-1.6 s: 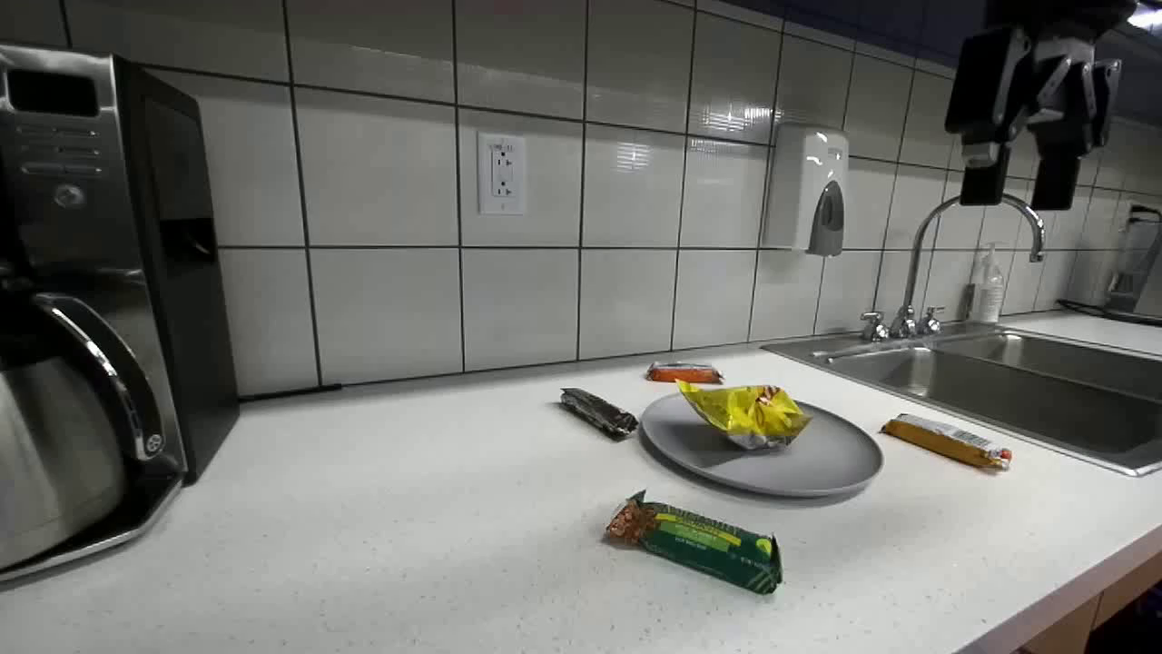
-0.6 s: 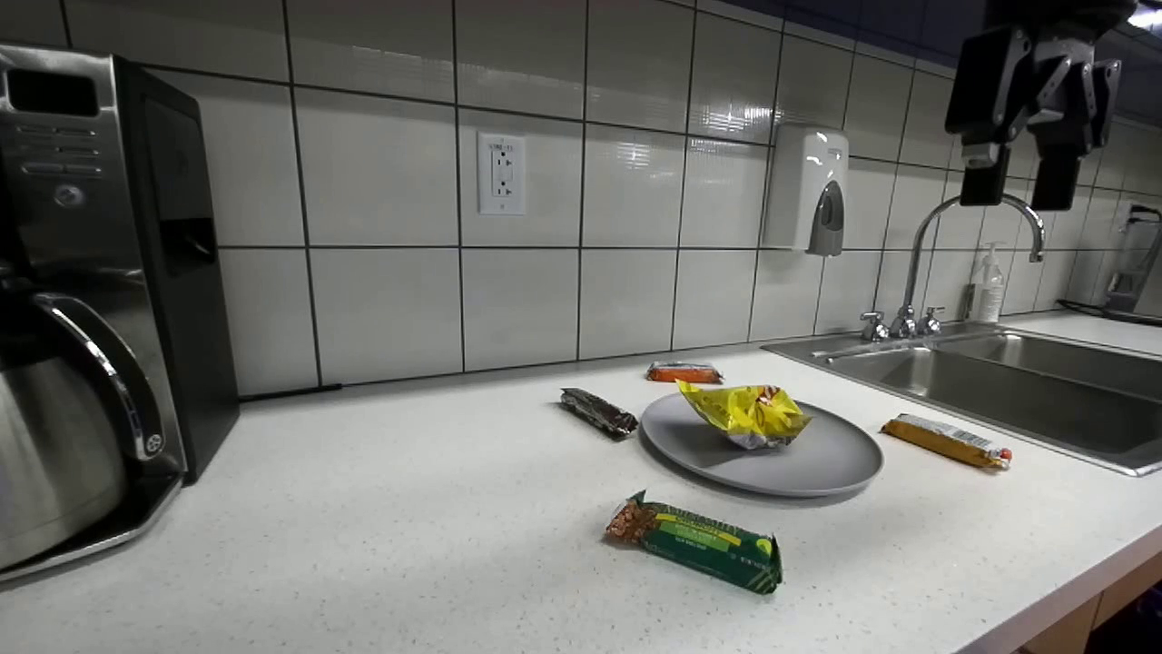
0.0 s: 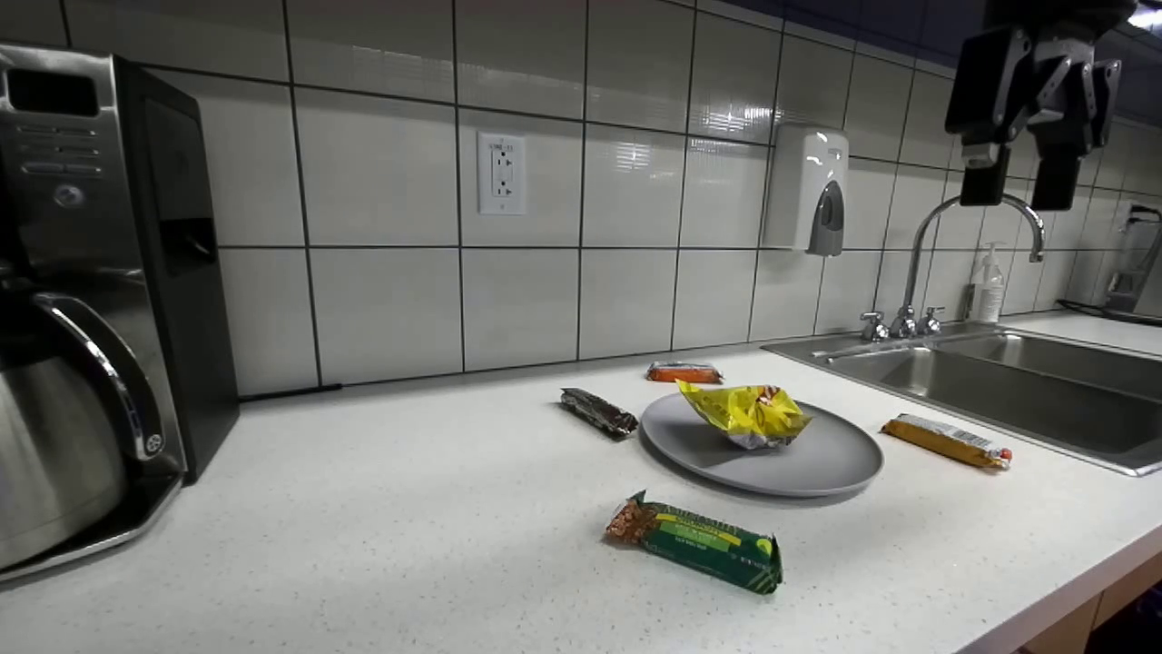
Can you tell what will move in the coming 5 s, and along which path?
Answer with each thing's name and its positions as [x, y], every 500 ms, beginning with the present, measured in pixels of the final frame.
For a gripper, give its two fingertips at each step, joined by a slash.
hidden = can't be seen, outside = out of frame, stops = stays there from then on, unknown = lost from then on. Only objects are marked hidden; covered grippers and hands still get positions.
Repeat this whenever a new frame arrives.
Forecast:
gripper: [1041, 210]/[984, 207] [1041, 210]/[984, 207] [1039, 223]/[973, 224] [1015, 254]/[921, 264] [996, 287]/[885, 293] [968, 317]/[854, 315] [922, 351]/[816, 342] [873, 361]/[781, 350] [823, 373]/[741, 360] [787, 383]/[710, 370] [776, 388]/[698, 376]

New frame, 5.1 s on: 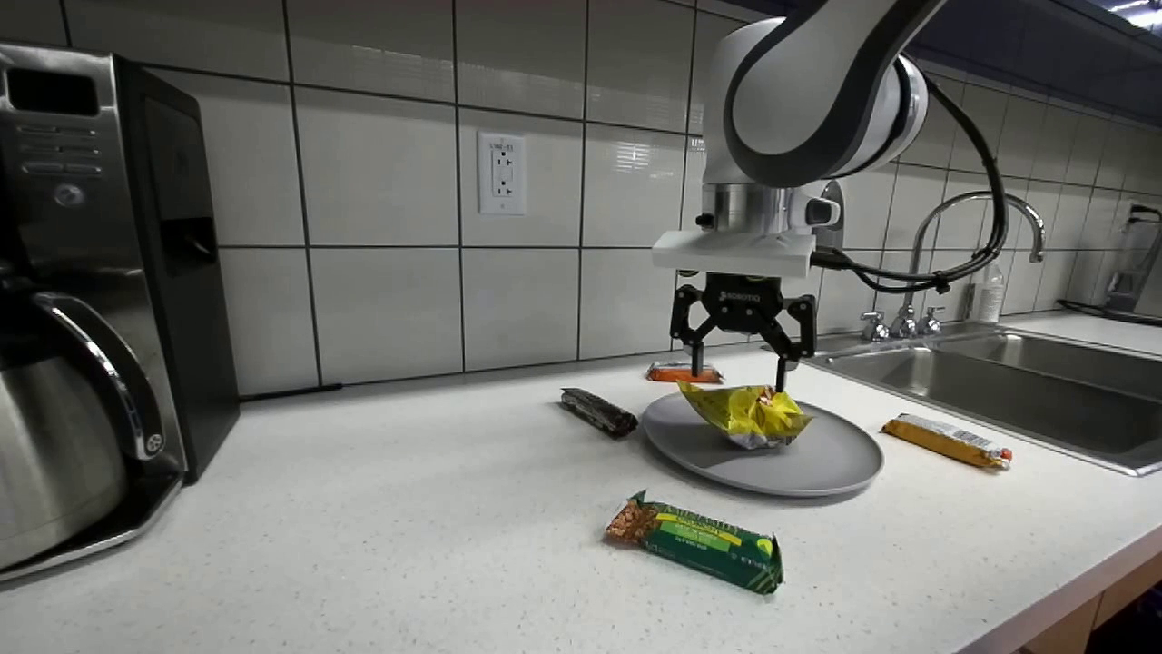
yellow snack bag: [746, 414] [746, 414] [746, 414] [747, 415] [754, 403] [784, 374] [829, 349] [863, 332] [866, 345] [869, 359] [871, 372]
gripper: [776, 387]/[699, 375] [785, 387]/[708, 375] [768, 396]/[729, 390] [752, 394]/[751, 394] [756, 386]/[755, 385] [783, 355]/[782, 355] [837, 326]/[836, 326] [869, 314]/[868, 314] [874, 322]/[874, 322] [870, 340]/[869, 340] [874, 360]/[874, 360]

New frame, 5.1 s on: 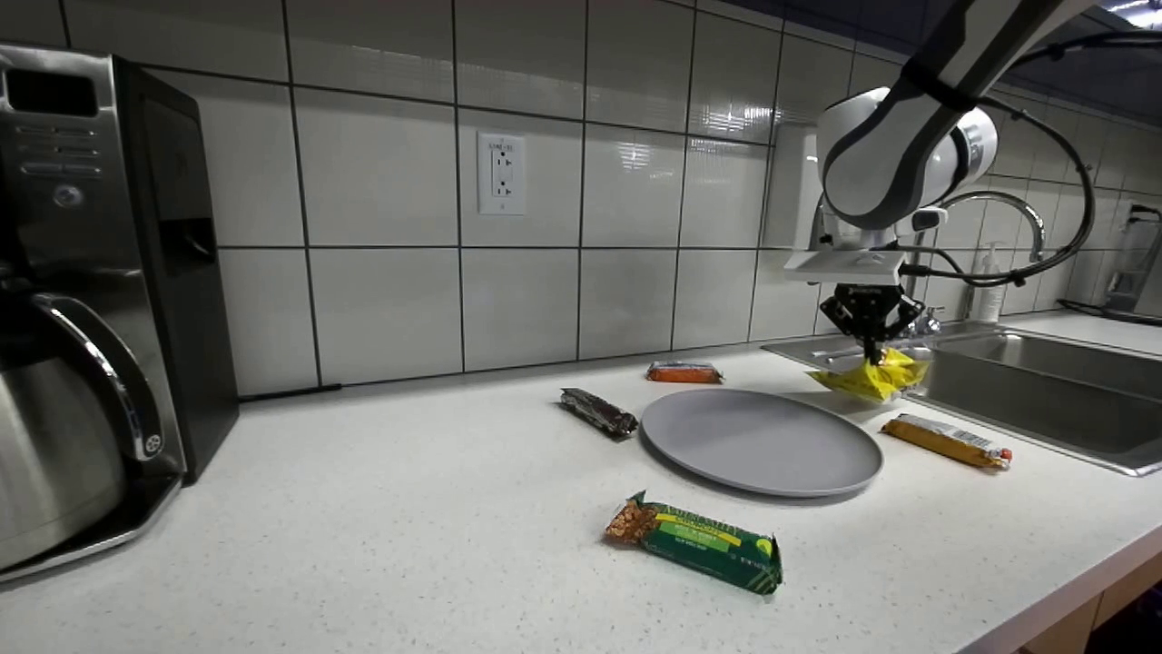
gripper: [874, 361]/[874, 361] [879, 360]/[855, 357] [896, 328]/[832, 322] [955, 304]/[871, 305] [1016, 296]/[918, 304] [1016, 297]/[918, 305] [1015, 300]/[916, 307] [1037, 318]/[936, 325] [1029, 333]/[935, 340] [1017, 367]/[938, 378] [1006, 400]/[937, 415]

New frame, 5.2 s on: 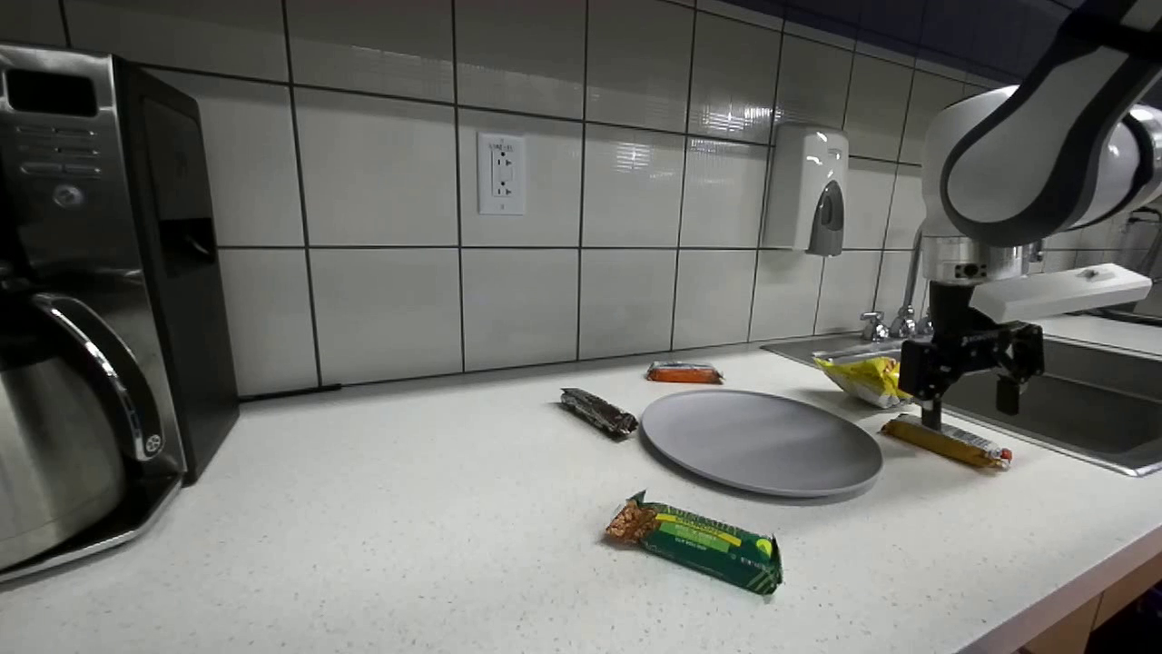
golden-brown snack bar: [946, 441] [946, 441] [946, 441] [946, 441] [946, 441] [948, 441] [934, 433] [919, 423] [897, 416] [866, 416] [851, 416]
gripper: [1002, 412]/[936, 427] [999, 420]/[934, 435] [999, 420]/[934, 436] [991, 419]/[932, 437] [987, 429]/[938, 447] [985, 431]/[948, 447] [976, 439]/[957, 448] [961, 430]/[943, 439] [918, 416]/[900, 425] [883, 418]/[866, 427] [871, 418]/[853, 426]

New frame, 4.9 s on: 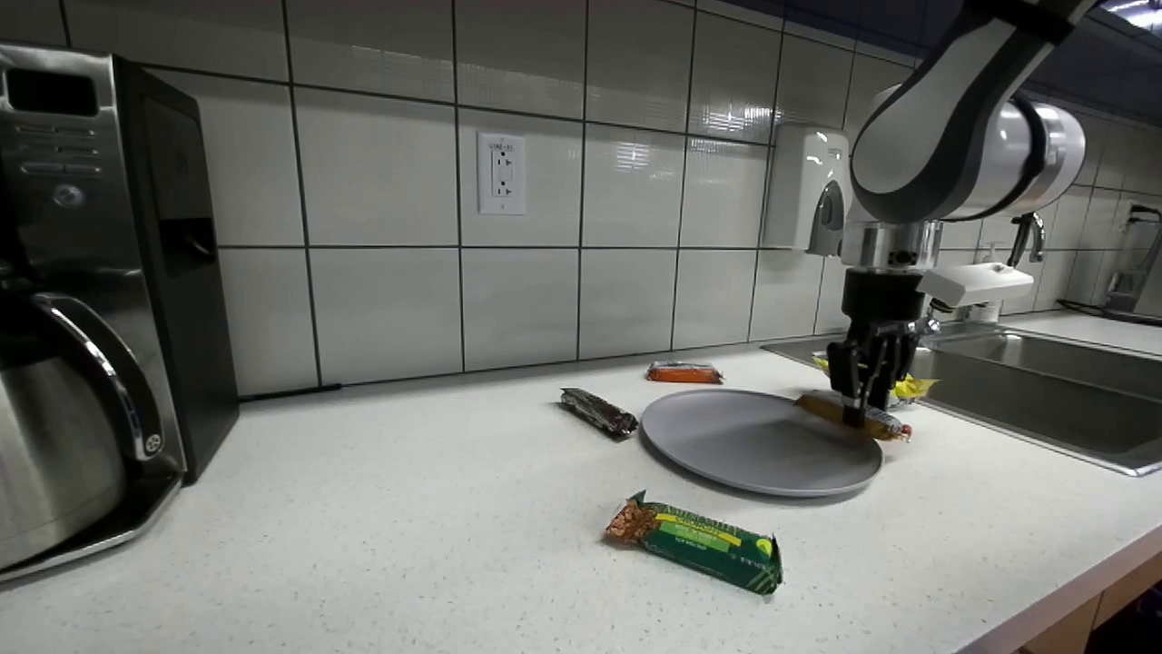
golden-brown snack bar: [853, 416] [836, 414] [819, 409] [814, 404] [822, 404] [836, 427] [842, 443] stops
grey plate: [761, 443] [770, 452] [793, 470] stops
gripper: [873, 417]/[855, 426] [854, 414]/[836, 421] [838, 409]/[821, 417] [832, 402]/[815, 410] [842, 403]/[825, 411] [856, 425]/[840, 434] [870, 428]/[845, 445] [872, 411]/[838, 431] [862, 384]/[826, 402] [852, 369]/[819, 386] [842, 361]/[819, 379]

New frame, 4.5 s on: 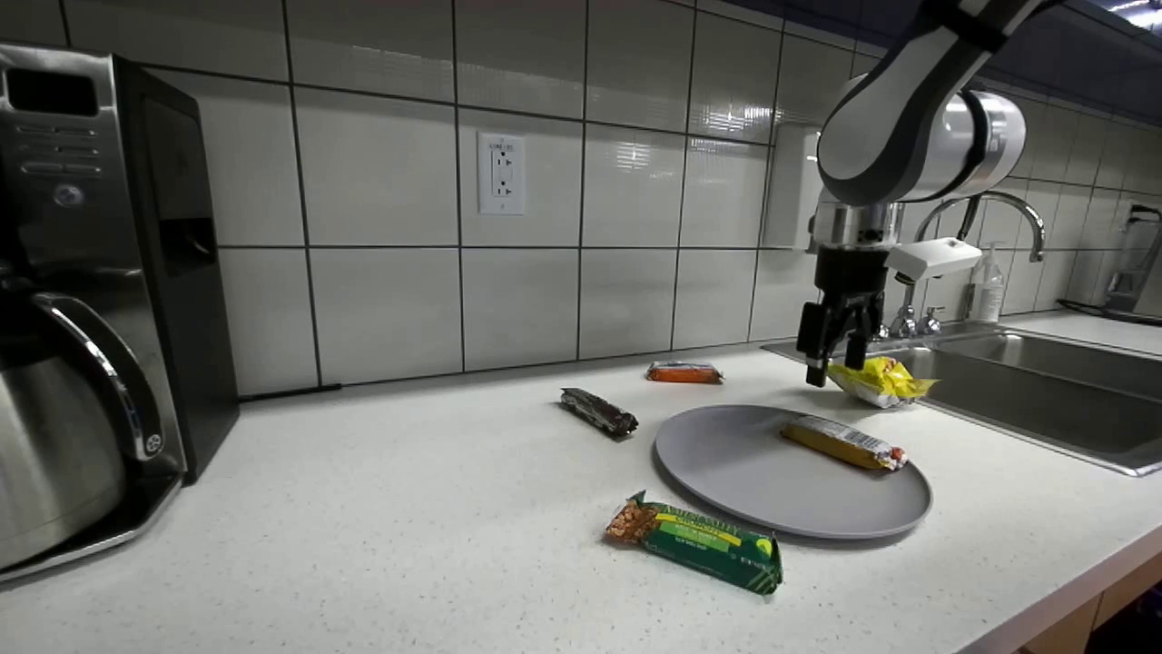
gripper: [851, 368]/[819, 386] [841, 360]/[819, 378] [839, 362]/[819, 380] [839, 362]/[819, 380] [836, 361]/[816, 379] [810, 350]/[794, 369] [783, 353]/[778, 374] [760, 355]/[762, 377] [739, 355]/[742, 377] [716, 358]/[718, 380] [706, 360]/[709, 382]

